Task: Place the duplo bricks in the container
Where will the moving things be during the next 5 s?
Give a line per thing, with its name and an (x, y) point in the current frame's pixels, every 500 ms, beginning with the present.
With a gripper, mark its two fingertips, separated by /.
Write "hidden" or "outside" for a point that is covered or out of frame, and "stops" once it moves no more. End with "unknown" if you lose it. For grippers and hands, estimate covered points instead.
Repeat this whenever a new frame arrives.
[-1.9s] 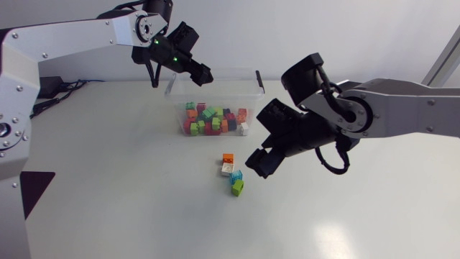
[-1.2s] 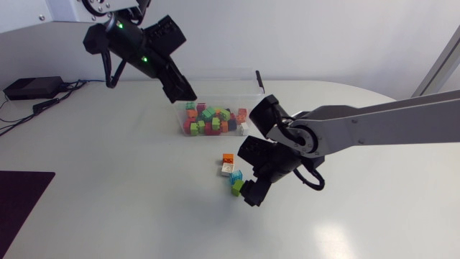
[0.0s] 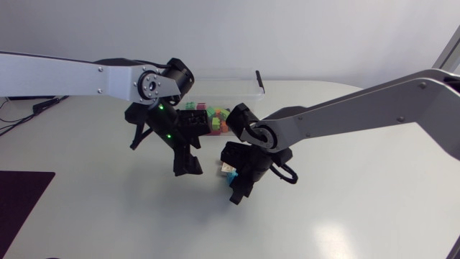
lime green duplo brick: hidden (275, 165) (277, 164) (282, 162) (284, 162) (284, 162) (284, 162) (285, 161) (285, 155) (286, 148) (287, 141)
robot's left gripper: (200, 151)/(200, 179) (217, 169)/(217, 196) (229, 172)/(230, 199) (233, 178)/(233, 204) (235, 175)/(238, 200) (226, 176)/(229, 193) (222, 180)/(223, 197) (221, 190)/(222, 208) (226, 177)/(228, 197) (233, 179)/(235, 202) (230, 188)/(231, 197)
robot's right gripper: (237, 195)/(242, 187) (265, 176)/(271, 169) (277, 171)/(284, 164) (279, 169)/(285, 162) (281, 169)/(288, 162) (281, 170)/(288, 162) (281, 170)/(288, 162) (282, 169)/(288, 161) (282, 170)/(288, 163) (283, 168)/(289, 160) (284, 152)/(291, 146)

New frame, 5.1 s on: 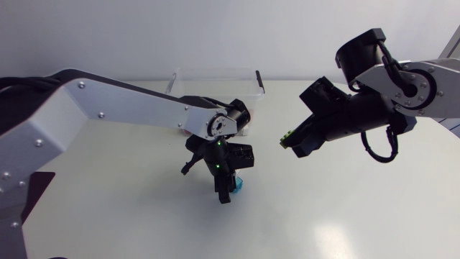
lime green duplo brick: (287, 140) (289, 138) (290, 137) (291, 136) (292, 137) (287, 133) (269, 119) hidden hidden hidden (228, 118)
translucent blue duplo brick: (236, 185) (236, 185) (235, 186) (234, 186) (233, 183) (228, 167) hidden hidden (205, 112) stops
robot's left gripper: (229, 187)/(230, 195) (224, 179)/(226, 195) (228, 177)/(240, 197) (228, 185)/(242, 201) (232, 187)/(237, 193) (220, 158)/(226, 163) (205, 102)/(210, 106) (196, 64)/(202, 67) (196, 69)/(204, 72) (181, 59)/(201, 71) (177, 86)/(192, 106)
robot's right gripper: (283, 147)/(290, 141) (283, 144)/(290, 138) (283, 144)/(291, 138) (287, 142)/(295, 136) (288, 144)/(295, 138) (286, 143)/(293, 137) (262, 117)/(270, 112) (248, 96)/(256, 92) (238, 82)/(245, 79) (233, 76)/(243, 73) (231, 78)/(249, 71)

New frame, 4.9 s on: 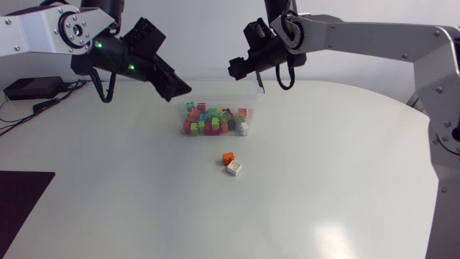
lime green duplo brick: (225, 117) (240, 121) (240, 121) (240, 121) (240, 121) hidden hidden hidden (240, 121) stops
robot's left gripper: (175, 74)/(192, 93) (194, 112)/(202, 138) (210, 142)/(215, 167) (219, 151)/(224, 174) (224, 144)/(229, 166) (225, 145)/(229, 164) (224, 157)/(226, 166) (214, 152)/(216, 158) (219, 148)/(227, 166) (218, 145)/(230, 162) (213, 145)/(228, 161)
robot's right gripper: (229, 76)/(246, 70) (249, 86)/(269, 75) (261, 132)/(280, 117) (253, 156)/(270, 137) (251, 168)/(266, 148) (249, 171)/(264, 152) (250, 174)/(264, 154) (249, 183)/(262, 163) (245, 181)/(257, 162) (244, 179)/(257, 161) (249, 183)/(261, 163)

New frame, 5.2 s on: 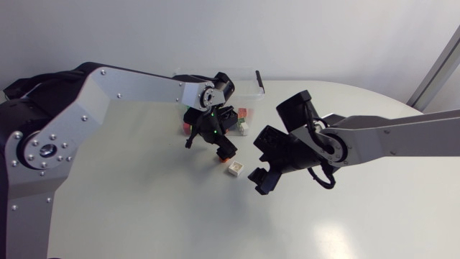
orange duplo brick: (224, 157) (224, 155) (221, 154) (217, 137) hidden hidden (199, 76) (203, 74) (205, 85) (207, 103) (208, 110)
white duplo brick: (236, 168) (236, 168) (236, 168) (236, 168) (236, 168) hidden hidden (243, 146) (240, 131) (232, 97) (224, 79)
robot's left gripper: (213, 145)/(227, 161) (219, 147)/(229, 158) (220, 154)/(225, 160) (216, 139)/(220, 144) (203, 109)/(208, 114) (198, 93)/(203, 97) (194, 78)/(199, 82) (200, 73)/(205, 75) (196, 65)/(213, 74) (162, 40)/(187, 52) (132, 34)/(161, 48)
robot's right gripper: (249, 182)/(261, 163) (250, 184)/(262, 165) (249, 185)/(262, 165) (245, 180)/(258, 161) (234, 178)/(245, 161) (233, 180)/(241, 166) (235, 175)/(239, 168) (241, 159)/(247, 151) (240, 142)/(246, 134) (231, 91)/(239, 85) (224, 85)/(231, 79)

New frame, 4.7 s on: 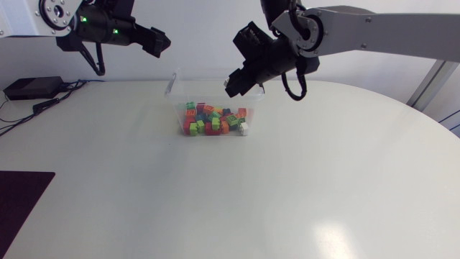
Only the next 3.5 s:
white duplo brick: (229, 83) (221, 76) (226, 89) (239, 109) stops
robot's left gripper: (147, 35)/(173, 48) (117, 32)/(149, 47) (100, 39)/(136, 57) (78, 47)/(118, 67) (55, 64)/(99, 83) (40, 79)/(88, 97) (38, 96)/(85, 111) (46, 129)/(90, 138)
robot's right gripper: (228, 90)/(235, 85) (220, 84)/(227, 79) (215, 79)/(224, 73) (218, 81)/(239, 67) (264, 78)/(293, 62) (316, 89)/(355, 74) (352, 114)/(399, 99) (363, 138)/(410, 129)

